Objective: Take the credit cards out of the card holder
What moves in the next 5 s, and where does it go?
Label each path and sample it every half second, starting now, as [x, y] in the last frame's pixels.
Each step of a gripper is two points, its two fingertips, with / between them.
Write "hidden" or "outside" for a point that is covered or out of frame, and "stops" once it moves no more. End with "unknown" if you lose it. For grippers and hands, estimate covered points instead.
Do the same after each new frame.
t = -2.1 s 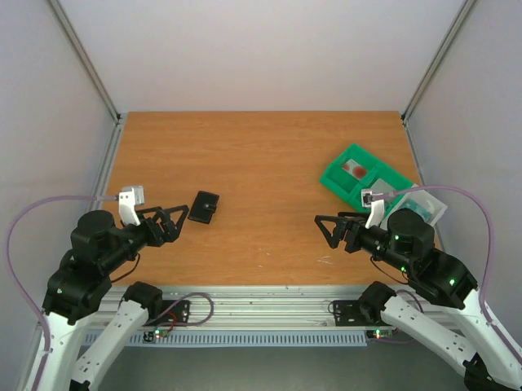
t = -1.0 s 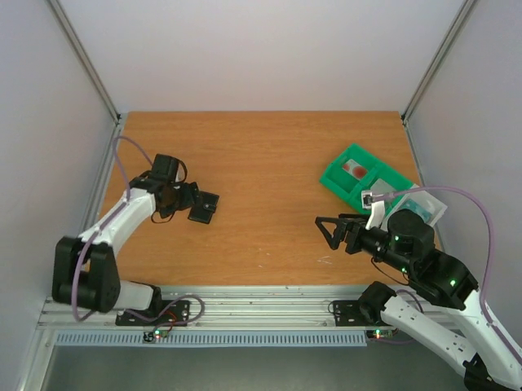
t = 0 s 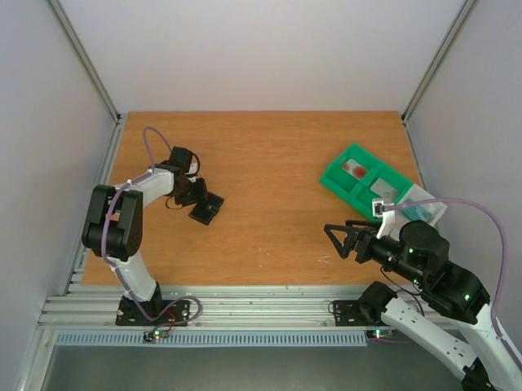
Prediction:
black card holder: [206, 208] [223, 219] [236, 235] [244, 247] [245, 247] [247, 247] [254, 248] stops
robot's left gripper: [198, 201]/[209, 199] [215, 208]/[224, 207] [231, 232]/[239, 230] [237, 244]/[245, 241] [239, 239]/[246, 237] [230, 248]/[238, 246] [245, 249]/[249, 247] [229, 240]/[237, 236] [216, 242]/[225, 238] [206, 247]/[215, 244] [204, 248]/[213, 246]
robot's right gripper: [322, 236]/[345, 218] [323, 237]/[342, 221] [314, 238]/[332, 225] [299, 242]/[315, 232] [288, 244]/[300, 237] [280, 250]/[291, 244] [271, 253]/[281, 247] [259, 251]/[267, 247] stops

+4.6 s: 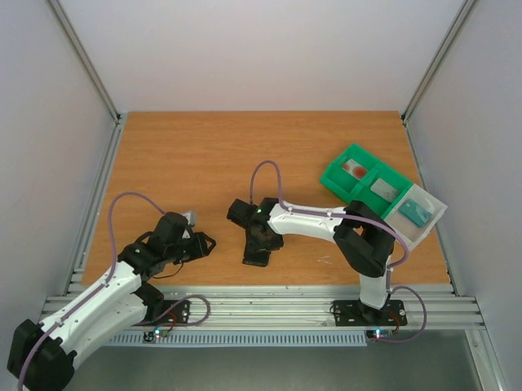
robot's left gripper: [205, 247]/[214, 244] [204, 248]/[213, 245] [201, 251]/[212, 247] [205, 250]/[215, 246] [204, 247]/[214, 243] [200, 250]/[211, 246] [206, 251]/[216, 247] [223, 249]/[231, 245] [240, 245]/[248, 240] [244, 244]/[245, 243] [242, 249]/[244, 248]
robot's right gripper: [257, 251]/[267, 246] [259, 250]/[265, 247] [261, 248]/[262, 247] [260, 249]/[265, 245] [256, 253]/[264, 249] [260, 250]/[262, 249] [261, 249]/[262, 249] [256, 244]/[256, 244] [253, 245]/[253, 245] [254, 245]/[254, 245] [263, 247]/[263, 247]

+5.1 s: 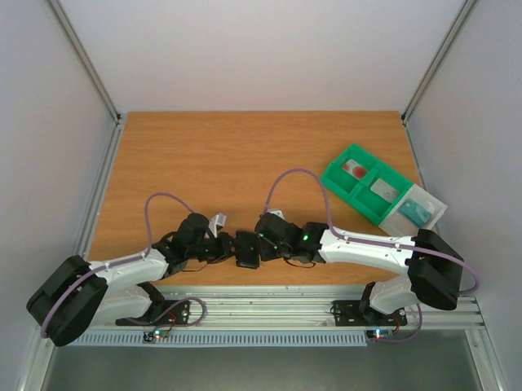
black card holder: [247, 249] [252, 252] [246, 251] [240, 252] [237, 253] [242, 252] [248, 252] stops
robot's left gripper: [243, 248]/[244, 248] [229, 251]/[240, 246] [221, 248]/[235, 242] [218, 260]/[232, 254] [224, 257]/[224, 257] stops
robot's right gripper: [263, 247]/[263, 247] [264, 244]/[264, 244] [254, 243]/[254, 243] [243, 244]/[243, 244] [245, 246]/[245, 246] [241, 238]/[241, 238] [274, 254]/[279, 253] [263, 242]/[275, 237] [238, 256]/[257, 247] [234, 256]/[251, 248] [247, 256]/[264, 248]

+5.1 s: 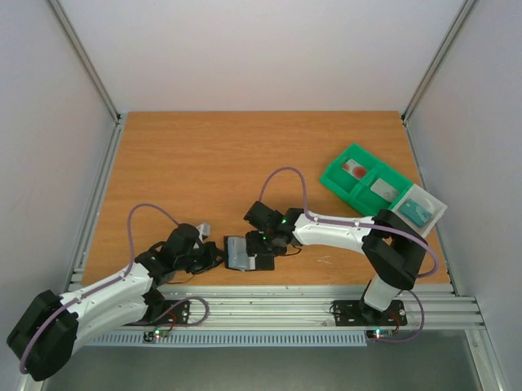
robot's right gripper: [247, 256]/[264, 248] [235, 257]/[253, 246] [236, 257]/[253, 248] [253, 258]/[268, 250] [267, 254]/[280, 247] [260, 243]/[267, 239] [249, 251]/[251, 250] [256, 258]/[258, 257] [253, 257]/[256, 255] [247, 257]/[250, 256] [246, 259]/[249, 258]

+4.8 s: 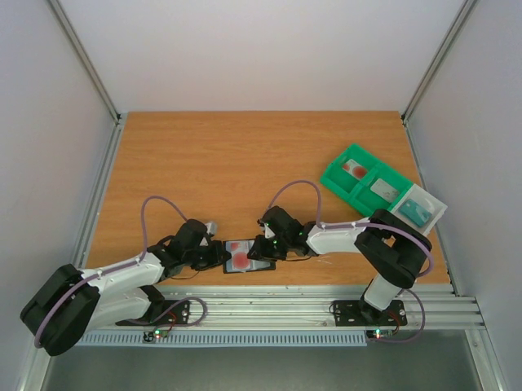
white card with red circles: [240, 256] [240, 255] [241, 255] [241, 255] [244, 255] [245, 255] [246, 254] [252, 252] [261, 247] [260, 252] [259, 258]
robot's left gripper: [230, 257]/[230, 257] [230, 257]/[230, 257] [229, 257]/[230, 257] [228, 258]/[229, 258] [228, 259]/[228, 258] [225, 260]/[226, 260] [225, 260]/[226, 260] [226, 260]/[226, 260] [224, 261]/[228, 259] [222, 248]/[234, 244] [231, 245]/[240, 246]
robot's right gripper: [247, 259]/[250, 258] [246, 259]/[248, 258] [250, 257]/[251, 257] [248, 257]/[251, 256] [252, 256]/[252, 256] [251, 256]/[254, 255] [250, 256]/[251, 256] [258, 252]/[258, 252] [267, 246]/[267, 246] [266, 240]/[266, 240] [267, 252]/[267, 252]

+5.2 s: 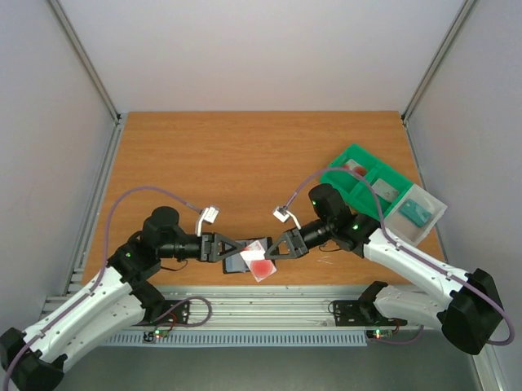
white card with red circles: [259, 261] [258, 263] [256, 263] [256, 255] [252, 230] [245, 214] [240, 200] [241, 199] [241, 199] [250, 202] [267, 203]
robot's left gripper: [237, 248]/[241, 249] [244, 249]/[244, 249] [245, 252]/[245, 253] [245, 251]/[245, 251] [240, 227]/[240, 227] [228, 207]/[228, 207] [228, 201]/[228, 201] [228, 199]/[228, 199] [229, 200]/[229, 200] [227, 210]/[229, 203] [206, 212]/[225, 204]
robot's right gripper: [266, 259]/[266, 259] [265, 261]/[265, 261] [263, 258]/[263, 258] [262, 254]/[262, 251] [260, 235]/[266, 227] [259, 214]/[264, 211] [250, 215]/[255, 212] [249, 212]/[251, 211] [251, 209]/[251, 209] [255, 211]/[255, 211] [279, 211]/[279, 211]

